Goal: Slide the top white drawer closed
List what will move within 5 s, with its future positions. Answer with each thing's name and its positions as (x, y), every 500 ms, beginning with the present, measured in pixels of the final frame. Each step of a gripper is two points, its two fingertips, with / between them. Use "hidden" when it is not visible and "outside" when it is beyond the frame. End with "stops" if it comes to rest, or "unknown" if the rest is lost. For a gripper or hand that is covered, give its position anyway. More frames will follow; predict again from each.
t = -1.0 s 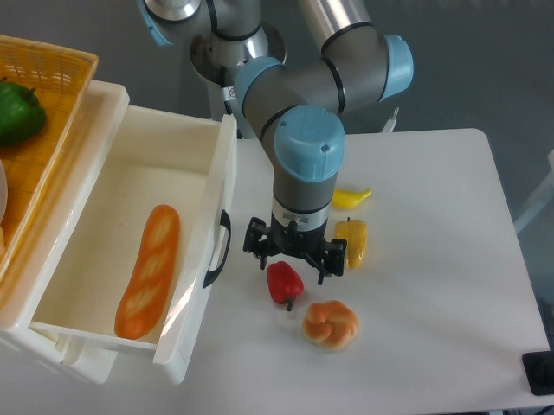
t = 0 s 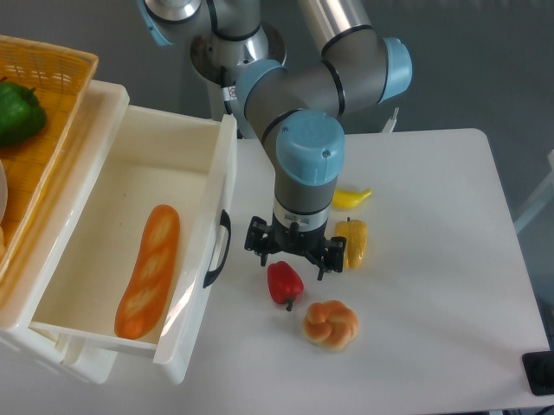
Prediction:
top white drawer with black handle: (134, 239) (134, 239) (134, 239) (134, 239) (132, 239) (122, 238) (106, 239) (85, 234) (61, 227) (46, 225) (39, 223)
orange-brown baguette: (149, 271) (149, 271) (149, 271) (149, 271) (147, 271) (138, 270) (119, 271) (97, 265) (72, 259) (55, 255) (50, 254)
gripper: (318, 274)/(266, 261) (314, 278)/(264, 265) (304, 277)/(255, 267) (297, 277)/(248, 267) (289, 277)/(240, 266) (283, 278)/(234, 266) (267, 279)/(218, 266) (247, 278)/(198, 263) (221, 279)/(172, 261) (206, 279)/(158, 259) (198, 279)/(150, 258)

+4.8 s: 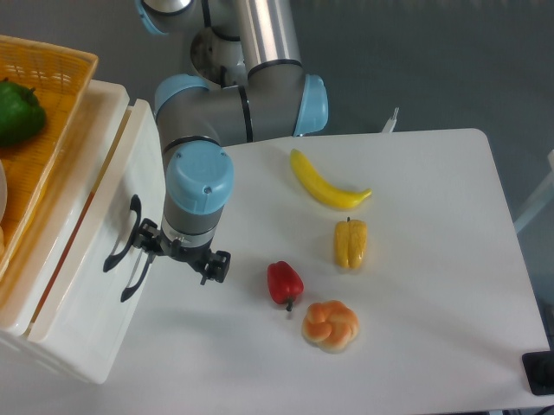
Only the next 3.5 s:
gripper: (202, 279)/(154, 259) (198, 279)/(150, 258) (194, 278)/(147, 257) (193, 278)/(146, 257) (193, 278)/(145, 257) (209, 282)/(160, 262) (308, 277)/(257, 256) (386, 242)/(340, 215)

